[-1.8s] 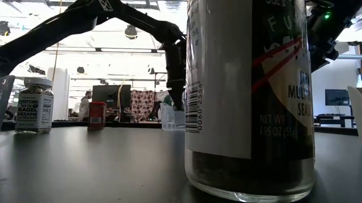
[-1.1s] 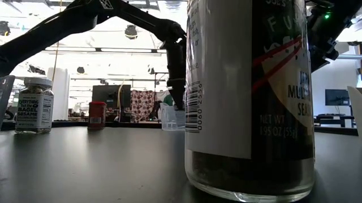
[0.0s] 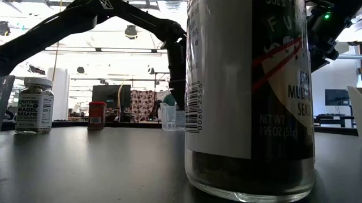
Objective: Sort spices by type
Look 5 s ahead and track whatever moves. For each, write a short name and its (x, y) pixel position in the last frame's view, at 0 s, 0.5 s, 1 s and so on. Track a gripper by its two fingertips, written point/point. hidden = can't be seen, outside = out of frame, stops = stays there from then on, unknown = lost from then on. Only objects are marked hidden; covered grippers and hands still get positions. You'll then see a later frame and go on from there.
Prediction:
robot's left gripper: (182, 106)/(181, 109) (182, 103)/(181, 107) (181, 91)/(181, 93) (180, 73)/(185, 72) (207, 72)/(215, 68) (232, 77)/(242, 71) (213, 70)/(220, 62) (147, 54)/(146, 43) (119, 66)/(115, 58) stops
robot's right gripper: (277, 91)/(291, 94) (277, 91)/(291, 94) (277, 91)/(291, 94) (277, 91)/(292, 94) (277, 91)/(291, 95) (280, 92)/(295, 98) (277, 90)/(293, 98) (266, 79)/(286, 89) (256, 65)/(277, 73) (270, 85)/(292, 83) (264, 97)/(286, 98)

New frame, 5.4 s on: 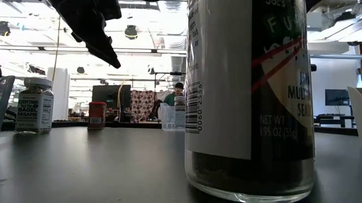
furikake seasoning jar with black label: hidden hidden hidden hidden hidden (165, 34) (166, 56) (170, 93) (170, 100) stops
robot's left gripper: (120, 66)/(116, 59) (121, 66)/(118, 60) (121, 66)/(118, 60) (120, 66)/(117, 60) (121, 60)/(114, 53) (109, 60)/(100, 50) (105, 57)/(93, 46) (105, 56)/(93, 45) (105, 56)/(93, 45) (105, 56)/(93, 44) (134, 53)/(133, 41)
robot's right gripper: (265, 105)/(287, 107) (259, 109)/(281, 111) (257, 118)/(276, 118) (255, 106)/(273, 108) (227, 46)/(243, 57) (163, 21)/(184, 38) (154, 68)/(181, 79) (156, 90)/(191, 96) (161, 66)/(195, 78) (208, 30)/(233, 38) (265, 76)/(287, 86)

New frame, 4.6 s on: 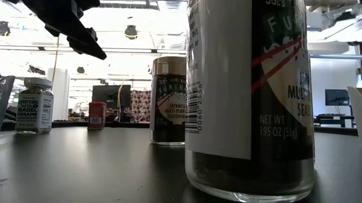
furikake seasoning jar with black label: (170, 100) (170, 100) (170, 100) (170, 100) (166, 100) (162, 100) (160, 100) (157, 99) stops
robot's left gripper: (106, 56)/(95, 44) (142, 48)/(145, 35) (172, 48)/(189, 37) (179, 52)/(194, 41) (185, 75)/(198, 65) (175, 86)/(186, 78) (177, 88)/(189, 81) (178, 92)/(195, 83) (186, 92)/(206, 79) (175, 72)/(197, 54) (155, 76)/(177, 62)
robot's right gripper: (225, 45)/(248, 48) (274, 82)/(295, 91) (290, 92)/(304, 100) (296, 94)/(306, 102) stops

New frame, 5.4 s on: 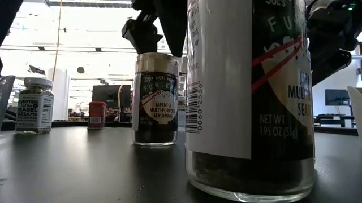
furikake seasoning jar with black label: (156, 99) (157, 99) (152, 90) (127, 44) (79, 10) (10, 0) hidden hidden hidden hidden hidden
robot's left gripper: (151, 78)/(172, 63) (144, 91)/(163, 80) (150, 90)/(164, 80) (129, 67)/(133, 55) outside outside outside outside outside outside outside

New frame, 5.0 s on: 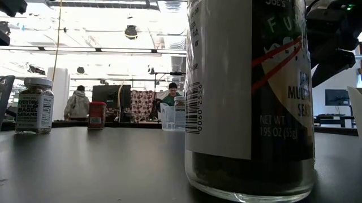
robot's left gripper: outside outside outside outside outside outside outside outside outside outside (2, 22)/outside

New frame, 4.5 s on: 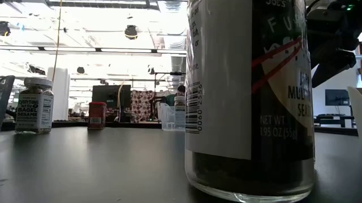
robot's left gripper: outside (2, 22)/outside (90, 24)/(61, 10) (102, 54)/(88, 41) (104, 56)/(98, 41) (106, 59)/(106, 46) (107, 60)/(108, 49) stops
robot's right gripper: (295, 92)/(307, 103) (292, 90)/(308, 103) (286, 90)/(305, 103) (244, 63)/(259, 75) (246, 63)/(253, 67) (251, 86)/(250, 85) (269, 105)/(263, 105) (280, 111)/(268, 111) (285, 118)/(273, 117) (286, 121)/(274, 121) (287, 120)/(278, 120)

